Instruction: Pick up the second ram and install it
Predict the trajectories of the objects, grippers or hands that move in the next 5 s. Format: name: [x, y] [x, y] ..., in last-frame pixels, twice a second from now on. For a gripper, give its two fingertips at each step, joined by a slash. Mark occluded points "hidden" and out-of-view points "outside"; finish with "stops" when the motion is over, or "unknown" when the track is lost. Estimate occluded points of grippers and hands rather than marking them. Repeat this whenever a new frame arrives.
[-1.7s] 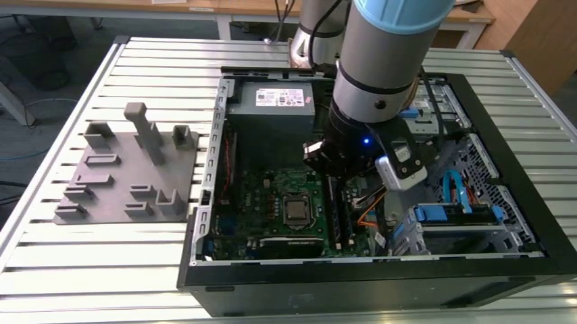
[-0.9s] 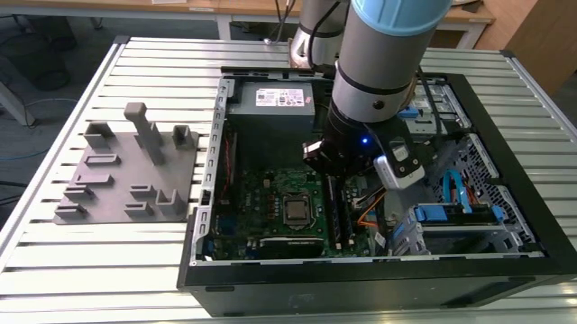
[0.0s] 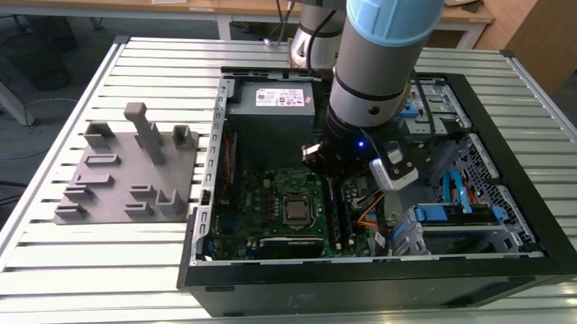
gripper: [336, 186]/[336, 186] [335, 188]/[335, 188] [334, 191]/[334, 191] [333, 192]/[333, 192] [333, 191]/[333, 191] [335, 186]/[335, 186] [337, 182]/[336, 182] [338, 192]/[338, 192] [340, 202]/[339, 202] [341, 209]/[340, 209] [341, 214]/[341, 214]

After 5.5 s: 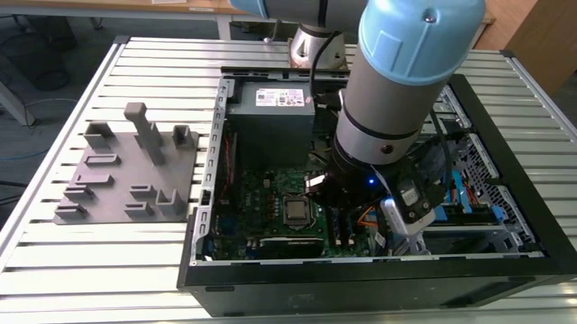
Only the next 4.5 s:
gripper: [341, 215]/[341, 215] [341, 217]/[340, 217] [340, 219]/[339, 219] [339, 221]/[339, 221] [339, 222]/[338, 222] [338, 224]/[338, 224] [339, 223]/[338, 223] [340, 217]/[339, 217] [339, 209]/[339, 209] [341, 203]/[341, 203]

